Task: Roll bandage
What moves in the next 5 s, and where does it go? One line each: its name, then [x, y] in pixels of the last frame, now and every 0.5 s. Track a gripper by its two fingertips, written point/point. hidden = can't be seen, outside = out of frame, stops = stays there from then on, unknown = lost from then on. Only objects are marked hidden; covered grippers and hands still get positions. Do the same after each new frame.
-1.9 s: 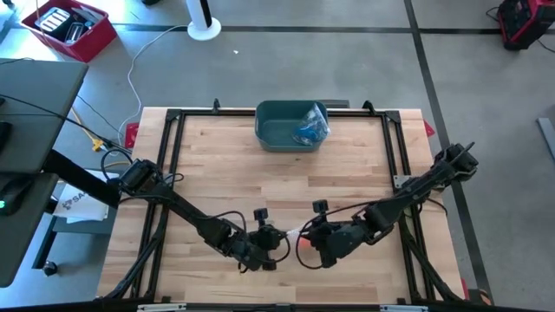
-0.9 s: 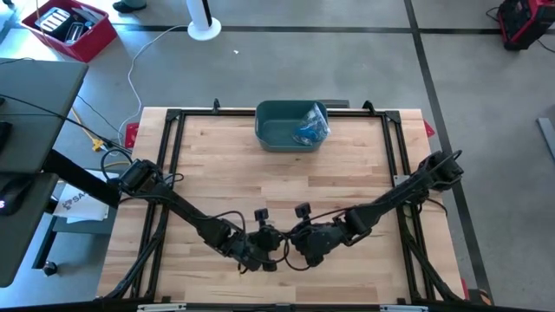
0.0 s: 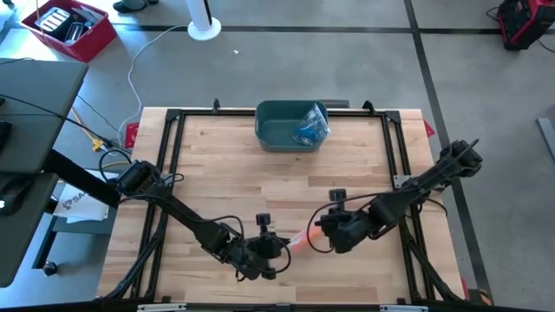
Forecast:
clear bag with orange bandage: [305, 237] [305, 236] [304, 243] [292, 197] [280, 151] [277, 128] [284, 123] [302, 125] stops
clear bag with blue bandage: [311, 127] [311, 127] [311, 127] hidden hidden hidden [314, 128] [323, 125] stops
robot's left gripper: [289, 242]/[289, 242] [289, 240]/[289, 240] [289, 239]/[289, 239] [272, 219]/[273, 225] [234, 209]/[241, 217] [237, 217]/[243, 224] [238, 220]/[244, 228] [240, 219]/[246, 226] [243, 219]/[249, 226] [275, 182]/[277, 186] [271, 139]/[272, 139]
robot's right gripper: [322, 218]/[322, 217] [318, 228]/[317, 221] [307, 239]/[305, 231] [303, 221]/[303, 221] [284, 157]/[284, 157] [297, 110]/[297, 110] [293, 116]/[293, 116] [303, 112]/[303, 112] [315, 120]/[322, 115] [326, 150]/[331, 141] [318, 178]/[321, 169]

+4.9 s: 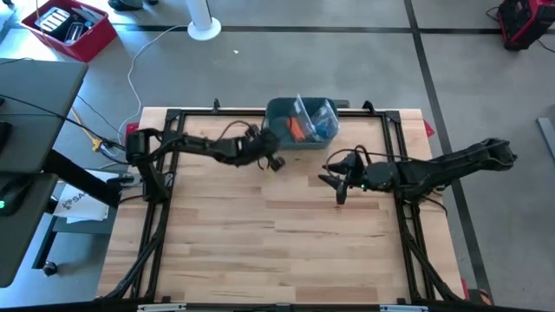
robot's left gripper: [278, 144]/[278, 145] [265, 163]/[265, 163] [223, 172]/[223, 172] [211, 160]/[211, 160] [218, 168]/[218, 168] [219, 170]/[219, 170] [219, 170]/[219, 170] [219, 170]/[219, 170] [219, 170]/[219, 170] [218, 168]/[218, 169] [217, 161]/[217, 161]
robot's right gripper: [318, 174]/[322, 166] [324, 186]/[329, 177] [342, 204]/[342, 196] [359, 186]/[359, 186] [352, 196]/[352, 196] [351, 193]/[351, 193] [348, 180]/[348, 180] [348, 171]/[348, 171] stops

